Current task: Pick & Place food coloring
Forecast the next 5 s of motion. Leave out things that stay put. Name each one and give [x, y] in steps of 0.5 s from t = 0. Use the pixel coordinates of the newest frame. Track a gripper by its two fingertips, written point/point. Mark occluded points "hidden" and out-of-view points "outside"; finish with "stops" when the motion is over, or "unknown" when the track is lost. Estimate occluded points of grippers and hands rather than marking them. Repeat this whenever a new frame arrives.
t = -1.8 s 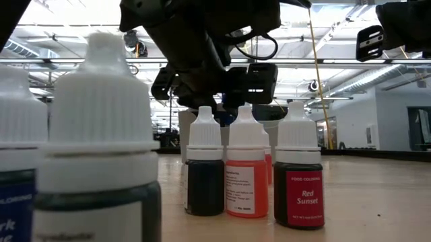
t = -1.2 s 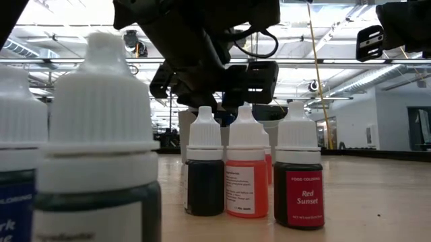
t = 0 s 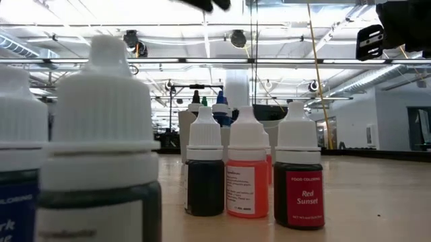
robot's left gripper: [215, 11]/[230, 9] outside outside outside [125, 28]/[125, 28] [124, 42]/[124, 42] [125, 62]/[125, 62] [122, 63]/[122, 63] [108, 60]/[108, 60] [106, 61]/[105, 60] [106, 58]/[104, 57]
robot's right gripper: [377, 10]/[377, 10] [377, 10]/[377, 10] [376, 8]/[376, 8] [369, 3]/[369, 3] [365, 1]/[365, 1] [343, 23]/[343, 23] [343, 29]/[343, 29] [343, 31]/[343, 31] [347, 31]/[347, 31] [332, 29]/[332, 29] [270, 5]/[270, 5]

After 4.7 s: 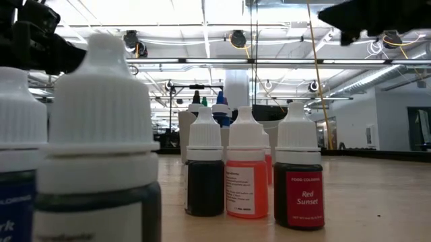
small pink-red food coloring bottle: [261, 155] [261, 155] [261, 155] [261, 155] [261, 155] [261, 155] hidden [253, 63] [255, 68] [255, 101] hidden
robot's right gripper: [314, 10]/[314, 10] [241, 24]/[241, 24] [240, 69]/[229, 75] [254, 112]/[238, 115] [255, 119]/[240, 122] [247, 143]/[236, 143] [235, 133]/[232, 134] [241, 25]/[240, 27] [248, 69]/[248, 69] [243, 89]/[244, 90] [241, 107]/[242, 108]

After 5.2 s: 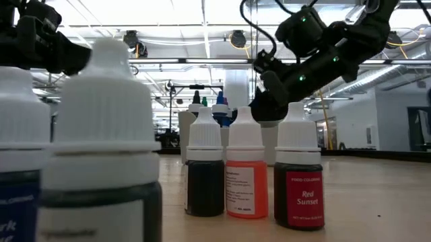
robot's right gripper: [238, 117]/[239, 118] [238, 125]/[239, 126] [238, 126]/[239, 126] [238, 125]/[240, 126] [238, 125]/[239, 125] [241, 121]/[242, 121] [241, 123]/[244, 124] [250, 81]/[252, 84] [296, 32]/[296, 32] [328, 27]/[328, 27] [336, 38]/[336, 38]

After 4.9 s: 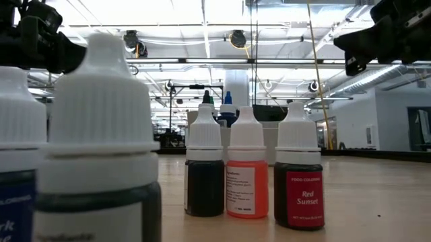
small purple food coloring bottle: hidden hidden hidden hidden hidden hidden hidden hidden hidden [48, 84] [84, 22]
robot's left gripper: [108, 57]/[107, 56] [106, 62]/[104, 61] [112, 30]/[109, 28] [110, 31]/[105, 28] [46, 71]/outside [45, 145]/outside [49, 145]/outside [45, 178]/outside [41, 173]/outside [57, 90]/[36, 86] [99, 11]/[89, 4]

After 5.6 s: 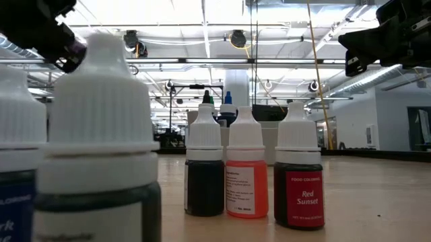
small purple food coloring bottle: [72, 46] [170, 2] [254, 51] [270, 92] hidden hidden hidden hidden hidden hidden hidden
robot's left gripper: [83, 49]/[76, 43] [175, 3]/outside [270, 49]/[271, 46] [272, 97]/[273, 96] [272, 126]/[274, 126] [267, 147]/[269, 148] [269, 152]/[271, 153] [280, 122]/[286, 122] outside outside outside
robot's right gripper: [340, 42]/[340, 42] [339, 45]/[339, 45] [338, 48]/[338, 48] [338, 48]/[338, 48] [338, 46]/[338, 46] [338, 47]/[338, 47] [338, 48]/[338, 48] [338, 48]/[338, 48] [338, 49]/[338, 49] stops

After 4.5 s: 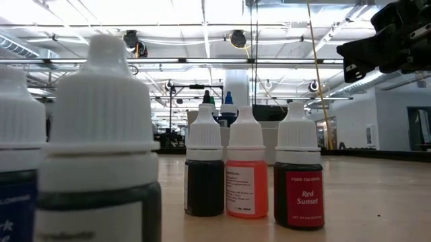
robot's left gripper: outside outside [75, 3]/[74, 3] [86, 45]/[85, 44] [88, 52]/[84, 51] [91, 46]/[87, 44] [91, 40]/[88, 39] [91, 40]/[88, 39] [91, 41]/[88, 39] [91, 44]/[88, 42] [91, 45]/[88, 43]
robot's right gripper: [338, 52]/[338, 52] [338, 51]/[338, 51] [338, 52]/[338, 52] [338, 53]/[338, 53] [331, 63]/[331, 63] [302, 33]/[302, 33] outside [253, 33]/[253, 33] [284, 4]/[284, 4] [284, 57]/[273, 72] [290, 70]/[268, 95]

